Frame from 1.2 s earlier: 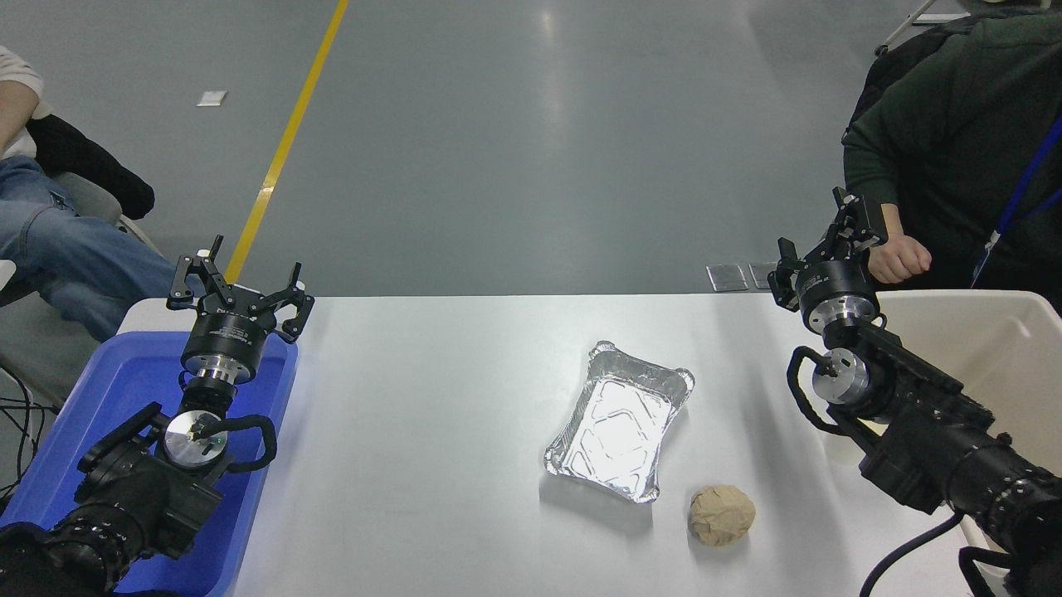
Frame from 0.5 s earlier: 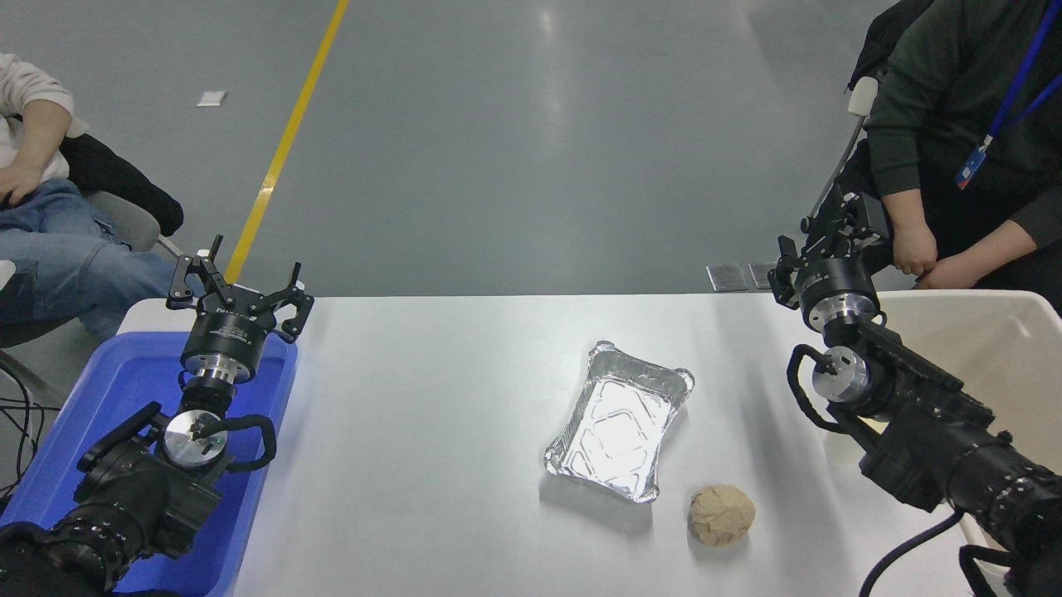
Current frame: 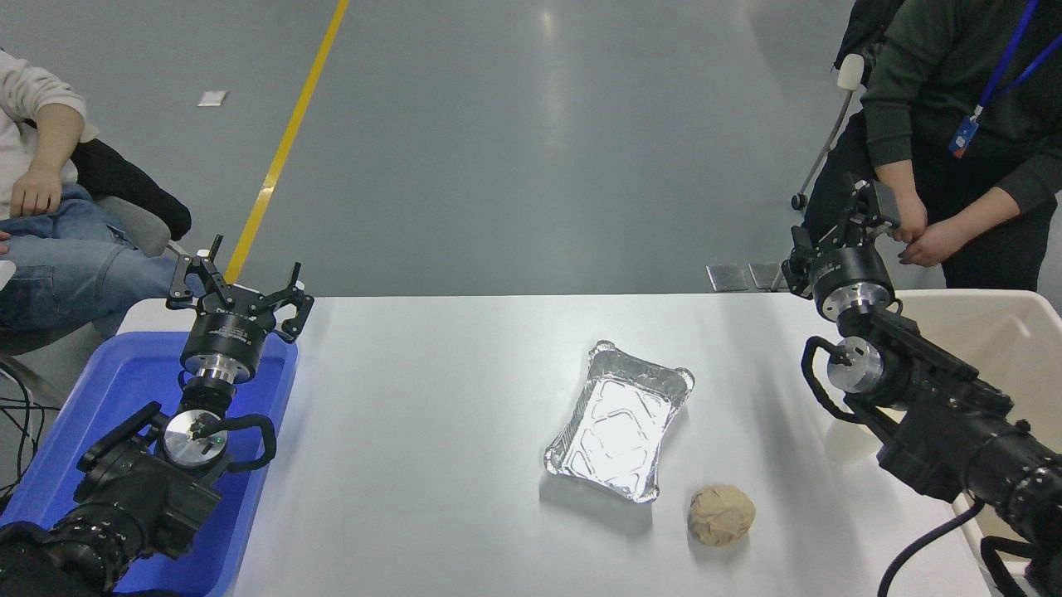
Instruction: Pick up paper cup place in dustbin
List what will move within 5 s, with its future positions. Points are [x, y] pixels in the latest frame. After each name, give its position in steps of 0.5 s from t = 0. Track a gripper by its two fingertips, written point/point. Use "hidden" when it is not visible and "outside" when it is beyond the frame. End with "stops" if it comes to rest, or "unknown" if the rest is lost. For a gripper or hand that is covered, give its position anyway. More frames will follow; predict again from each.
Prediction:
robot's right gripper: [844, 181]/[793, 228] [895, 154]/[860, 211] [874, 133]/[891, 190] [872, 220]/[945, 246] [879, 296]/[968, 308] [874, 344]/[964, 357] [887, 378]/[972, 398] [891, 411]/[969, 435] [899, 421]/[974, 445] [883, 430]/[894, 434] [880, 426]/[880, 426]

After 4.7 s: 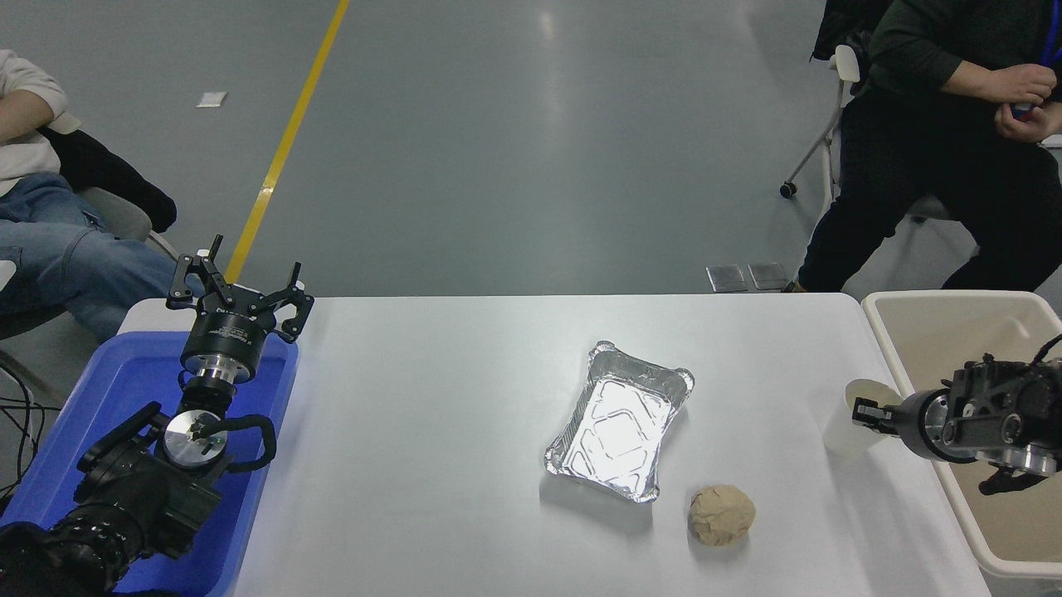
white paper cup: [865, 418] [867, 398] [895, 360] [933, 295] [969, 256] [1047, 227] hidden hidden hidden hidden hidden
robot's right gripper: [881, 430]/[881, 430] [886, 412]/[886, 412] [920, 371]/[920, 371] [966, 294]/[966, 294] [1001, 259]/[1001, 259] outside outside outside outside outside outside

